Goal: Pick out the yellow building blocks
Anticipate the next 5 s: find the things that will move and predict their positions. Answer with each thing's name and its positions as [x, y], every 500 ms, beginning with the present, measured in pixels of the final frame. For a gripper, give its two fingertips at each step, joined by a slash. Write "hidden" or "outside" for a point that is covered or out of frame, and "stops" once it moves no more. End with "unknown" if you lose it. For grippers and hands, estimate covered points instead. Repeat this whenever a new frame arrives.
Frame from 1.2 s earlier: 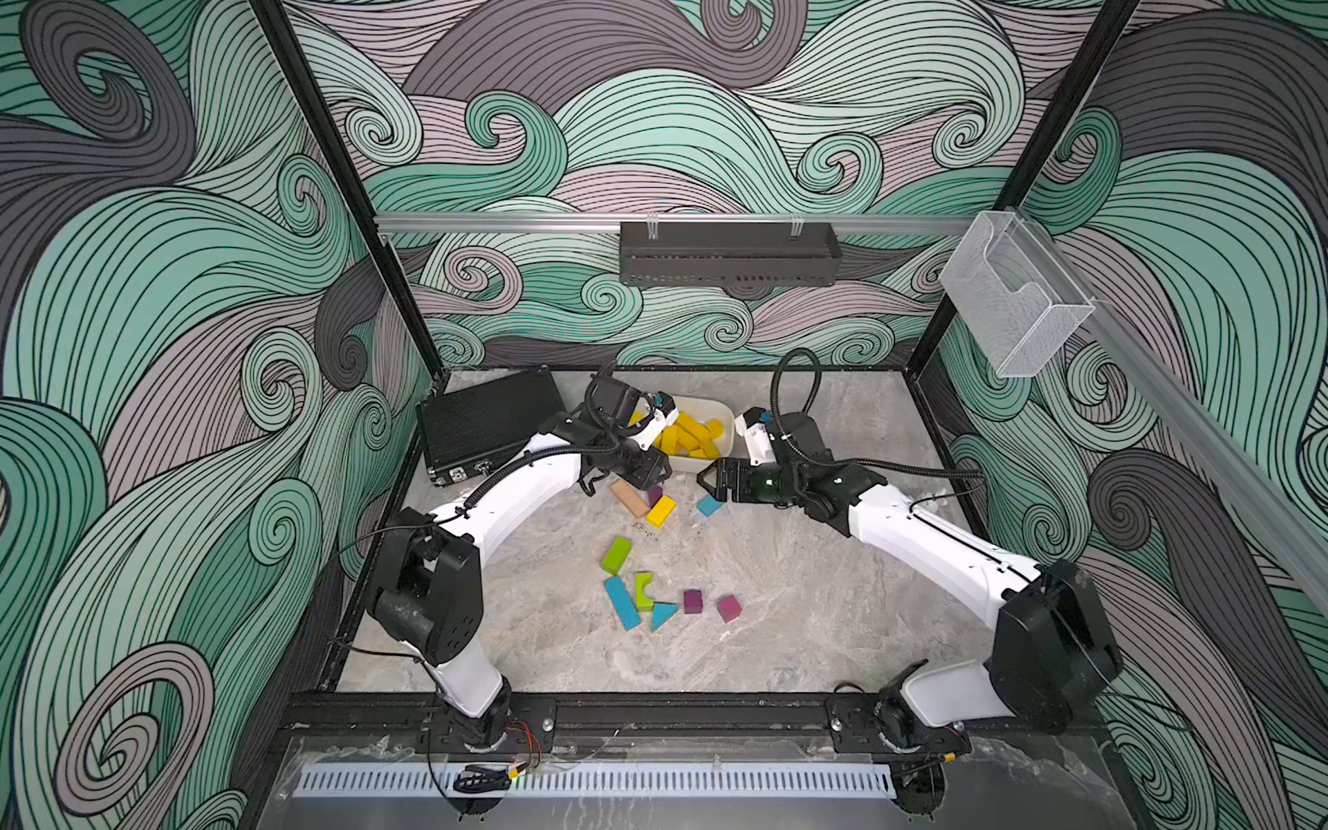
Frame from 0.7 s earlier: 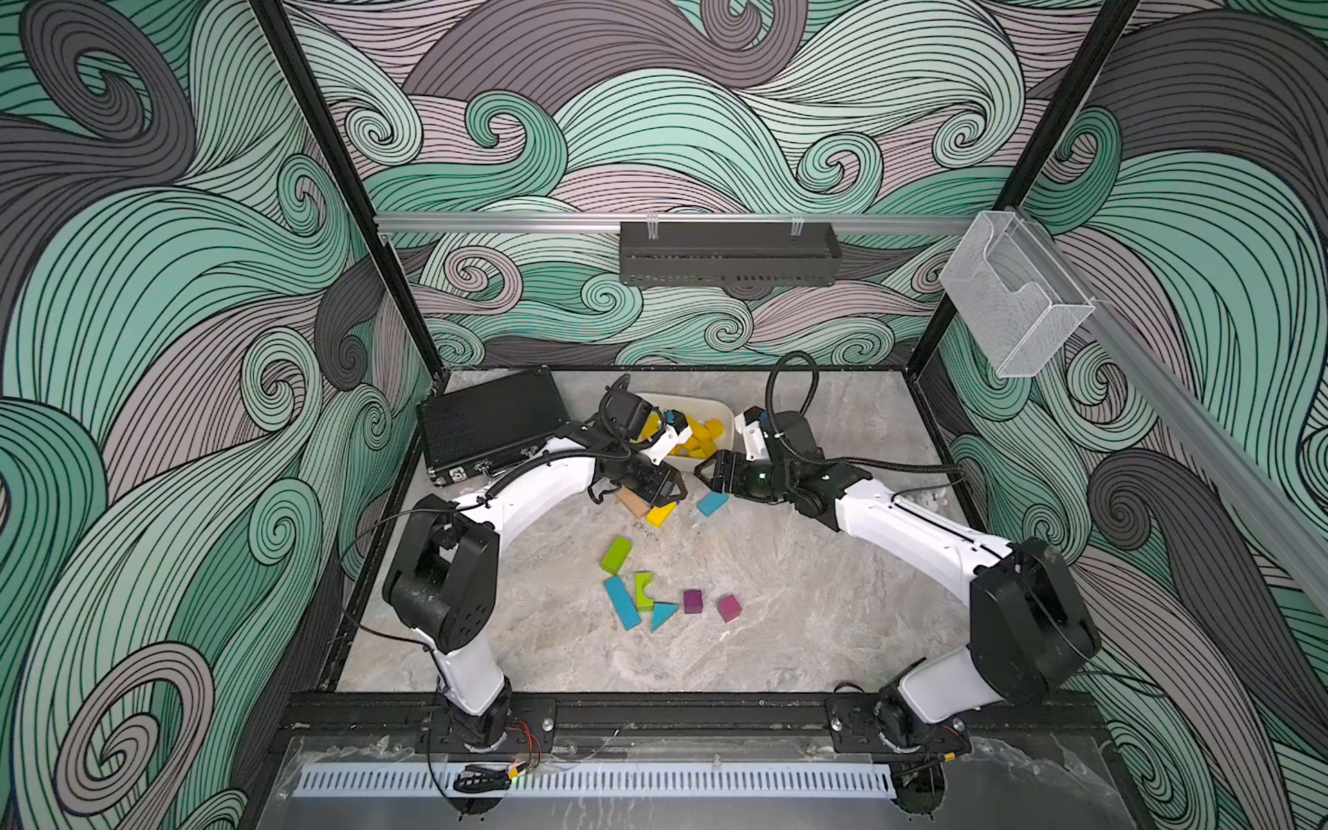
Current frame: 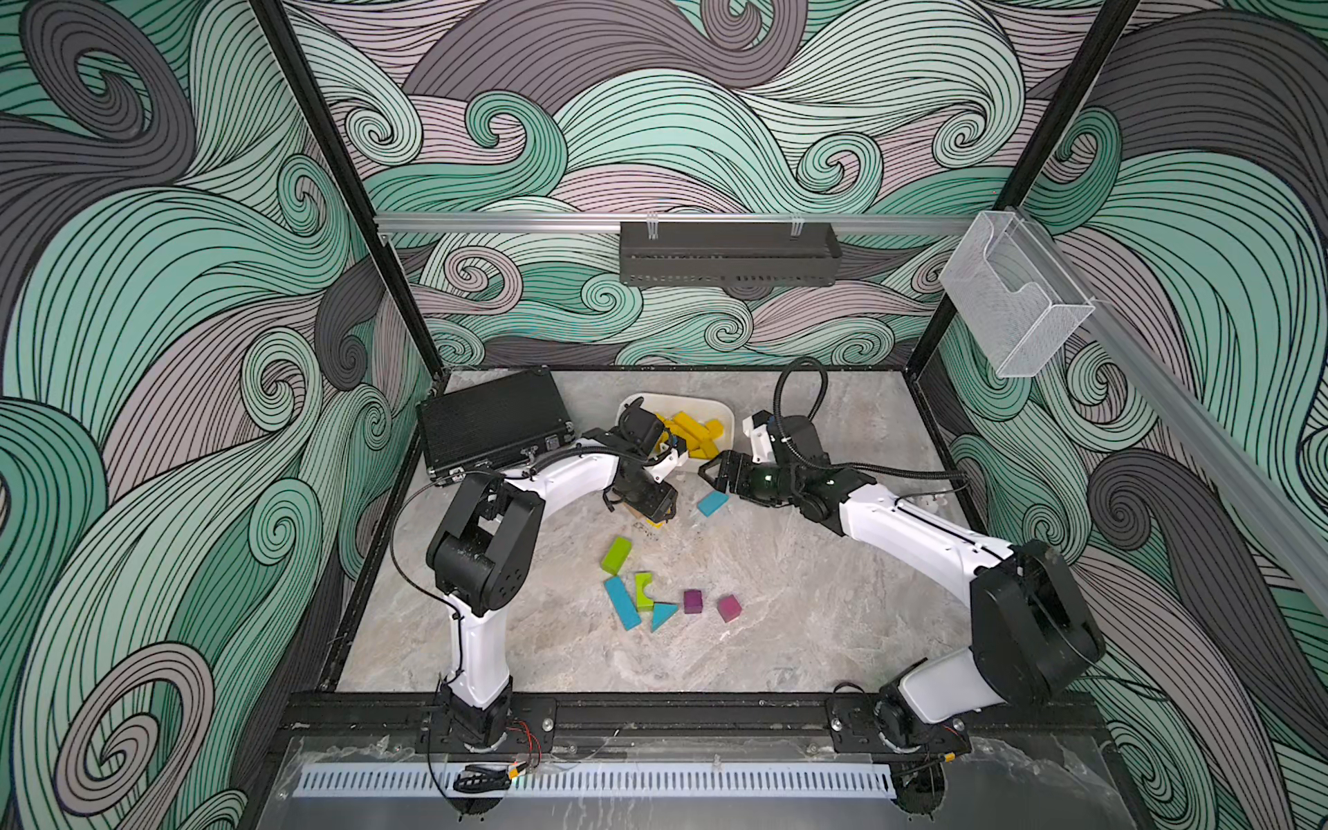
yellow block: [660, 510] [660, 510] hidden hidden hidden hidden [674, 506] [678, 503] [681, 496] [682, 477] [679, 449]
robot's left gripper: [654, 503]/[673, 515] [655, 506]/[673, 520] [653, 512]/[669, 524] [654, 514]/[665, 523] [654, 512]/[665, 520] [657, 509]/[668, 517] [660, 506]/[671, 514] [664, 507]/[675, 516] [667, 501]/[678, 510] [669, 485]/[680, 494] [667, 452]/[678, 459]
robot's right gripper: [700, 471]/[729, 481] [697, 474]/[726, 485] [695, 477]/[724, 489] [695, 477]/[724, 489] [694, 481]/[725, 493] [700, 475]/[737, 485] [716, 485]/[756, 490] [709, 477]/[747, 484] [718, 468]/[755, 476] [713, 453]/[752, 458] [717, 451]/[758, 453]

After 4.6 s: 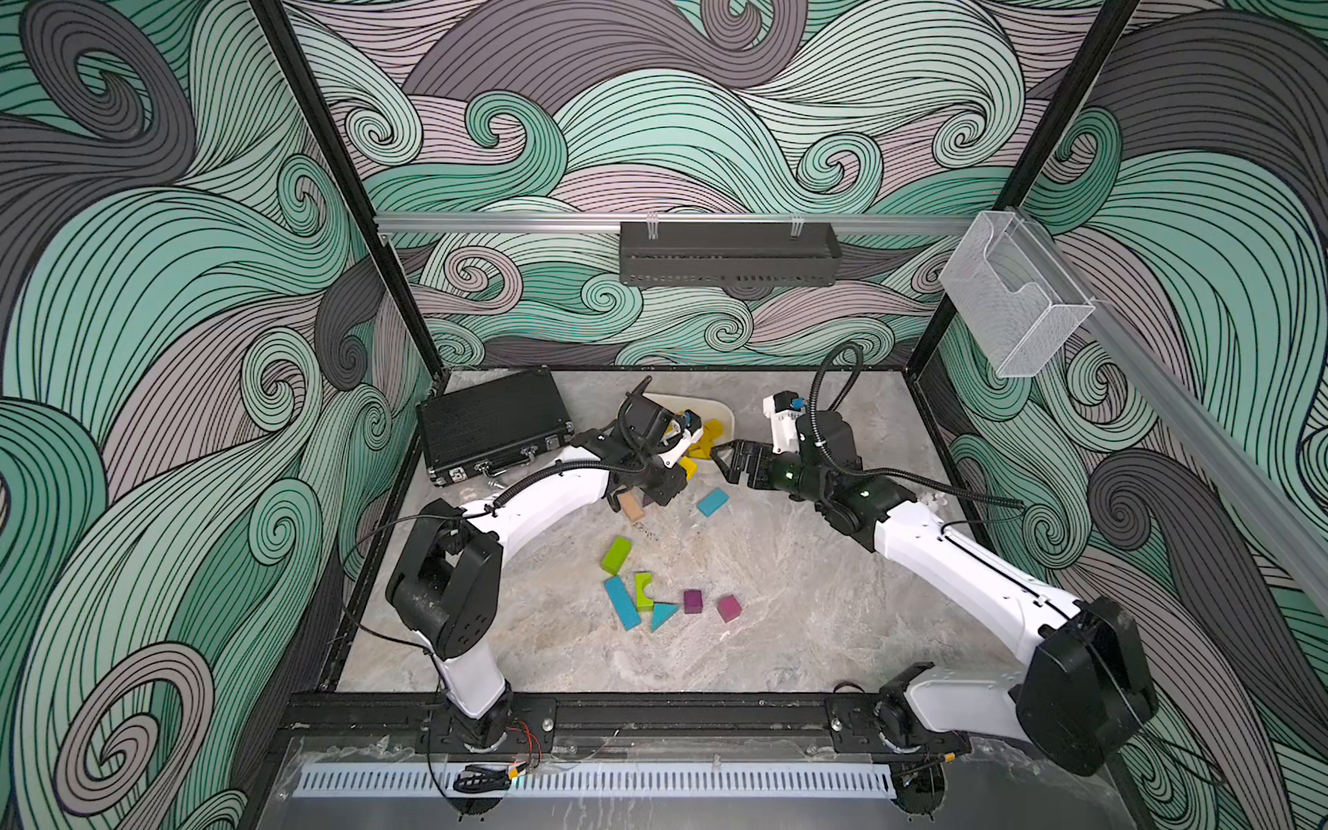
yellow block: [683, 471] [678, 444] [678, 436] [686, 435] [693, 434] stops
robot's left gripper: [670, 475]/[681, 484] [667, 447]/[678, 455] [669, 428]/[680, 436] [672, 431]/[683, 438] [693, 423]/[704, 429] [694, 424]/[712, 430] [589, 392]/[616, 402] [495, 502]/[527, 502] [510, 482]/[540, 484] [487, 481]/[536, 477] [489, 485]/[537, 481]
robot's right gripper: [712, 451]/[752, 455] [717, 452]/[758, 453] [713, 460]/[754, 462] [714, 456]/[755, 458] [719, 453]/[761, 454] [728, 452]/[771, 452] [777, 442]/[827, 444] [843, 473]/[897, 482] [823, 497]/[871, 497] [826, 467]/[876, 470] [824, 470]/[873, 472]

